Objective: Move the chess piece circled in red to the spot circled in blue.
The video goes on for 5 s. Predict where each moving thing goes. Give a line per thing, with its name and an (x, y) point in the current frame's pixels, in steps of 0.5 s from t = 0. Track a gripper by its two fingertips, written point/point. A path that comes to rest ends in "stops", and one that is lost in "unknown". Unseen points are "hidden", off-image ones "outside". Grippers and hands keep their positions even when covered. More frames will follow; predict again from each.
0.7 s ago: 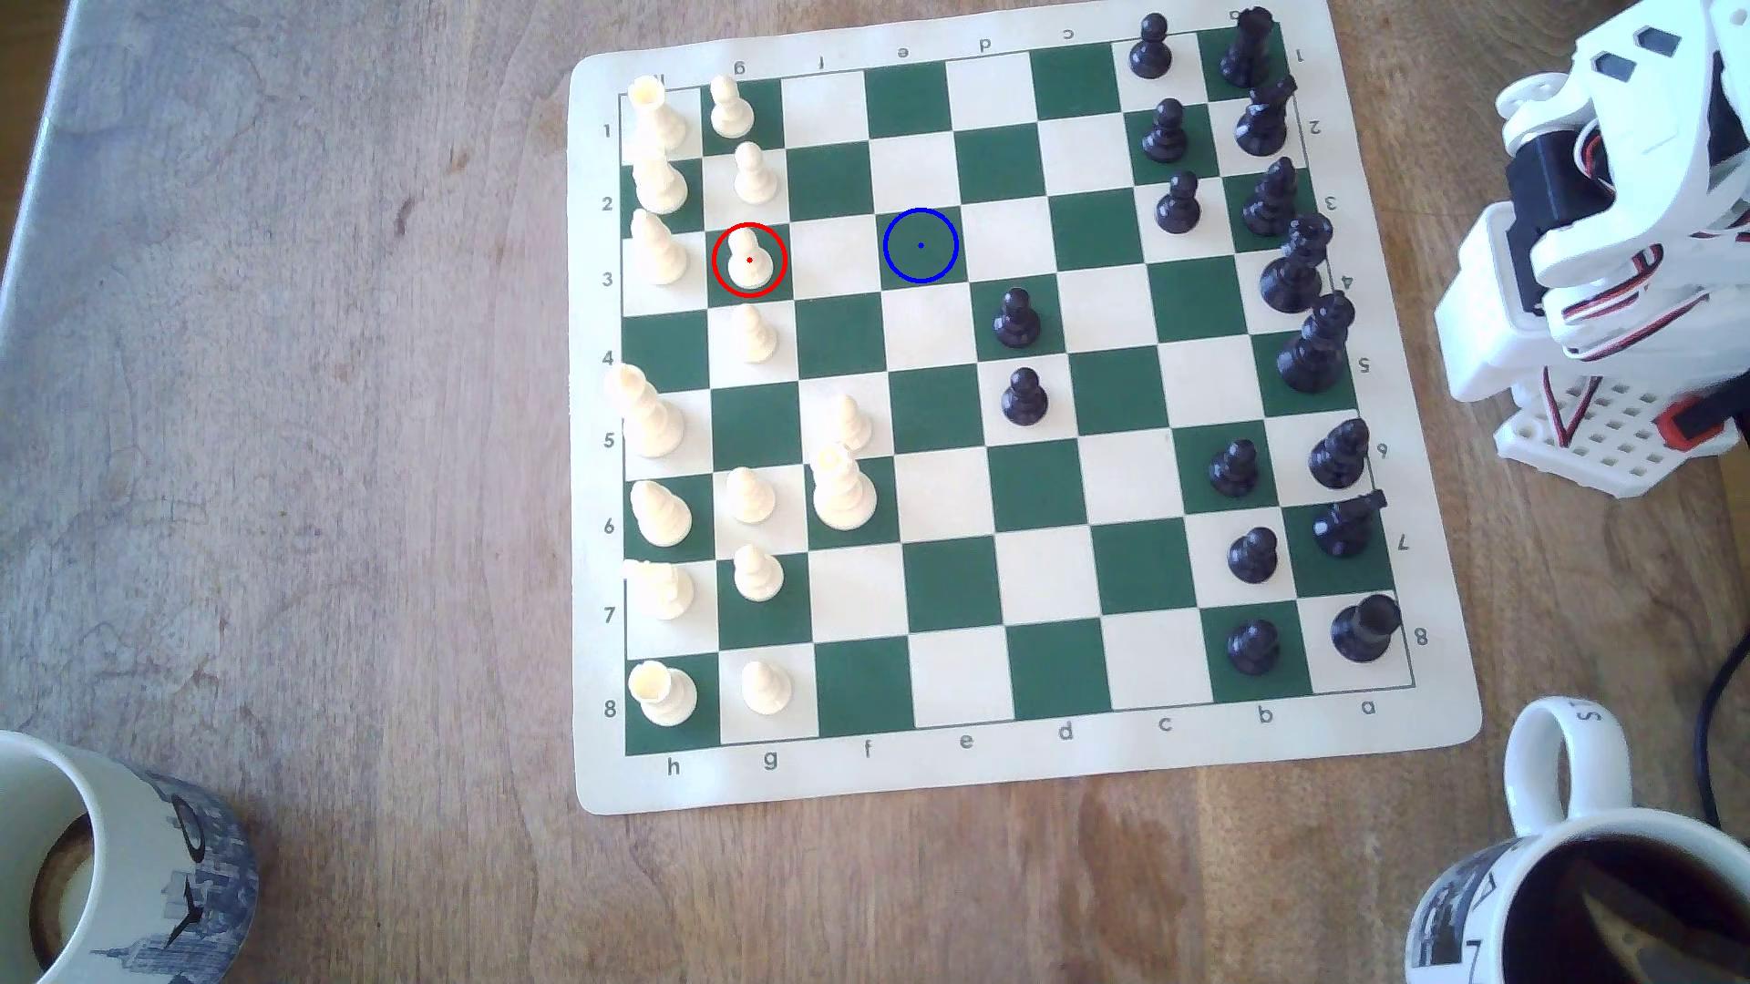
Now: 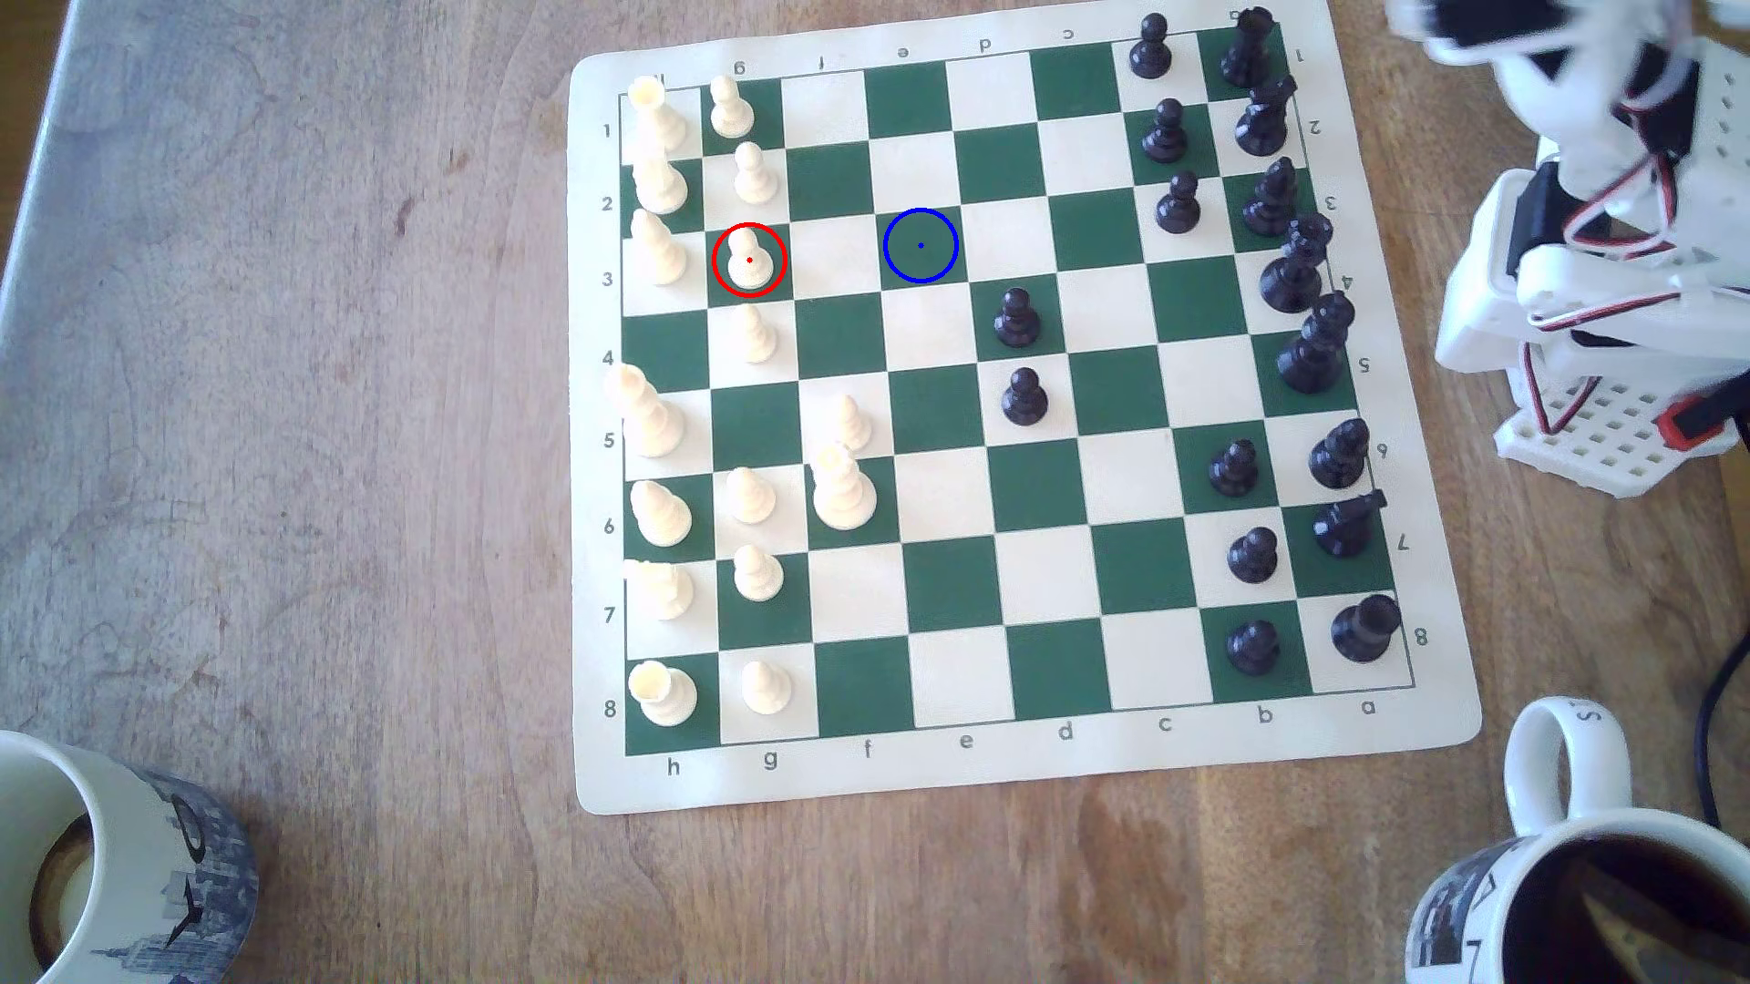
gripper: outside outside (822, 36)/(822, 37) (778, 119)/(770, 142) (738, 184)/(727, 213) (716, 210)/(706, 239) (729, 235)/(719, 264) (732, 236)/(722, 265) (740, 261)/(732, 285) stops

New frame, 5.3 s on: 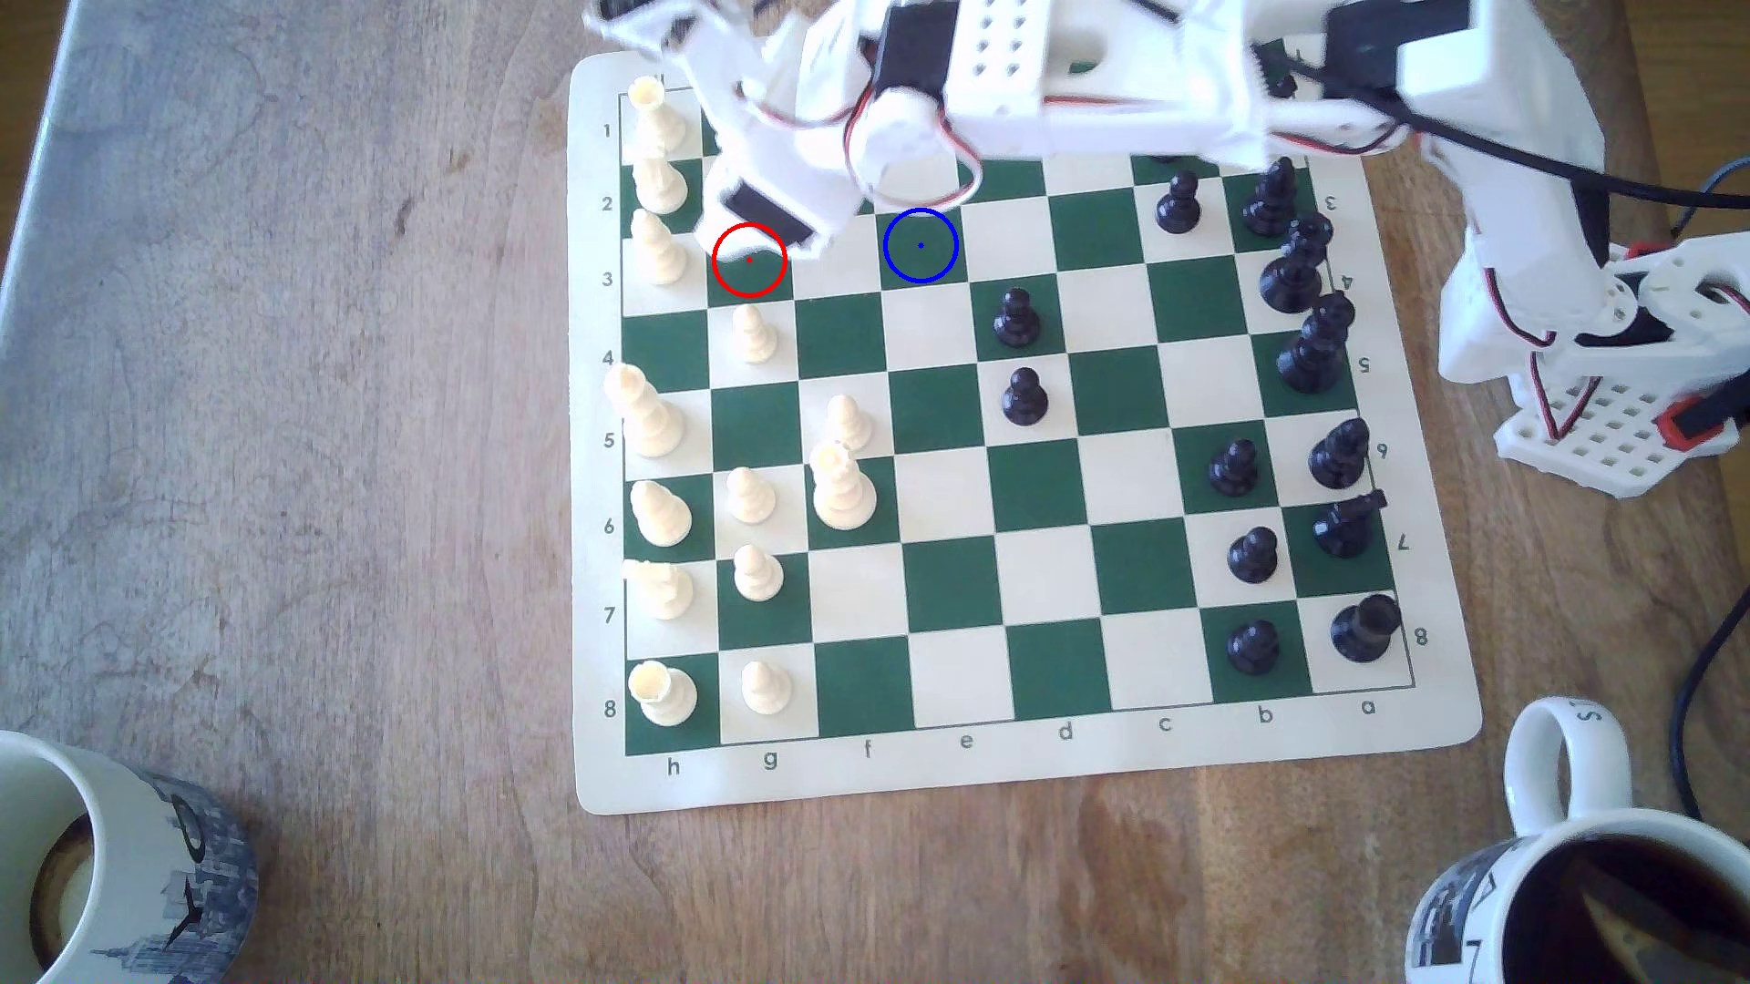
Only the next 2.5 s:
white pawn: (730, 232) (834, 172) (898, 218) (914, 231) stops
gripper: (712, 220)/(708, 234) (825, 158)/(822, 173) (875, 199)/(872, 213) (896, 204)/(892, 217) (901, 210)/(897, 223) (896, 223)/(893, 236)

